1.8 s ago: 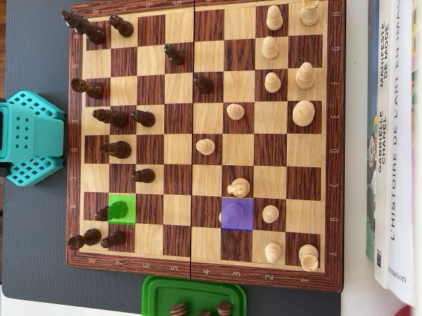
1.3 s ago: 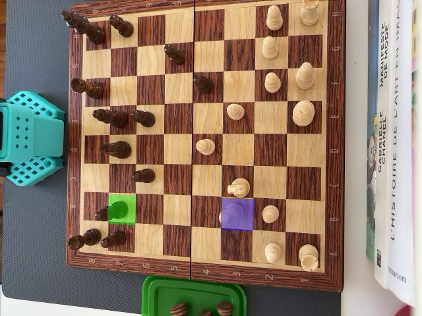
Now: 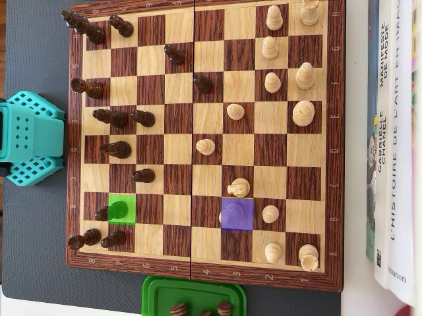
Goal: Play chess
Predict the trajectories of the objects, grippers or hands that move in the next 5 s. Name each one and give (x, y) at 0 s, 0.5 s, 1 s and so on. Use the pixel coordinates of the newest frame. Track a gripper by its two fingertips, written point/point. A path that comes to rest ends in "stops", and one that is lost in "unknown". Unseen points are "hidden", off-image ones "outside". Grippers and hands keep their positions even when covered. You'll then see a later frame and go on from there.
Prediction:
gripper: outside outside outside outside outside outside outside outside outside (4, 89)/outside (99, 162)/(95, 185)

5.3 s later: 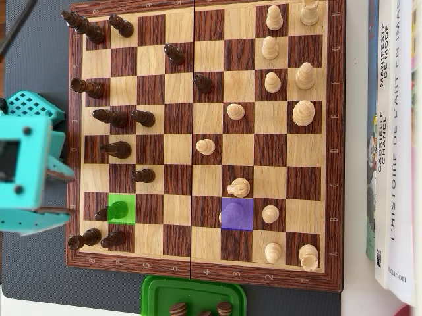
black chess queen: (112, 211) (112, 211) hidden hidden (112, 211) (112, 211) (112, 211) (110, 213) (107, 224) (116, 262) (156, 299)
gripper: (76, 179)/(73, 199) (79, 190)/(78, 208) (80, 201)/(79, 217) (96, 204)/(96, 220) (102, 204)/(101, 220) (107, 204)/(106, 219) (110, 203)/(110, 218) (108, 205)/(108, 211) (104, 215)/(104, 222) (127, 260)/(126, 267) (159, 301)/(159, 308)

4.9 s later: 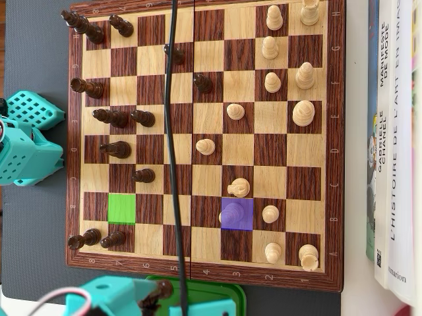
black chess queen: (153, 300) (169, 298) (186, 303) stops
gripper: (156, 292)/(155, 299) (162, 307)/(162, 315) (158, 301)/(157, 315) (149, 283)/(149, 293) (173, 224)/(174, 234) (196, 225)/(196, 234) (219, 215)/(218, 224) (233, 218)/(231, 237) (235, 211)/(233, 230) (231, 206)/(230, 225) (231, 203)/(229, 221)

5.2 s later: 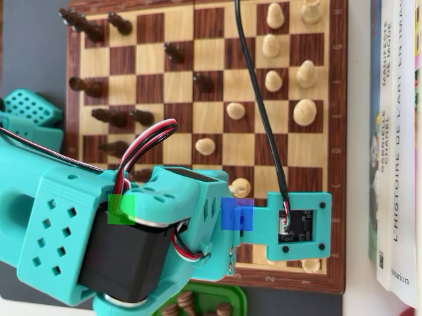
white chess queen: hidden hidden hidden (225, 225) (179, 222) (142, 221) hidden hidden hidden hidden hidden
gripper: (231, 203)/(229, 220) (233, 207)/(232, 222) (233, 207)/(232, 214) (231, 223)/(231, 232) (181, 213)/(180, 222) (131, 219)/(130, 227) (104, 212)/(103, 219) (102, 205)/(102, 212) (103, 204)/(103, 211) (104, 204)/(104, 211) (101, 209)/(101, 216)

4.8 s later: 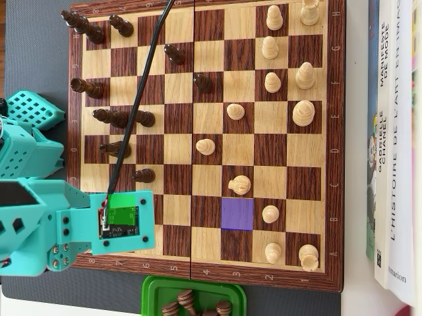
gripper: (101, 209)/(101, 216) (103, 209)/(103, 216) (105, 205)/(105, 212) (105, 205)/(105, 216) (107, 202)/(108, 214) (111, 211)/(111, 224) (108, 209)/(108, 222) (113, 220)/(113, 235) (109, 212)/(107, 228) (106, 163)/(104, 180) (120, 117)/(119, 135)

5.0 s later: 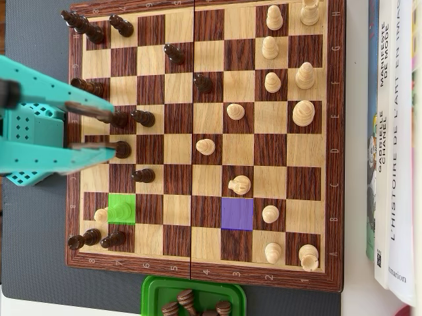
gripper: (120, 117)/(119, 135) (120, 105)/(119, 126) (92, 90)/(91, 116) outside outside outside stops

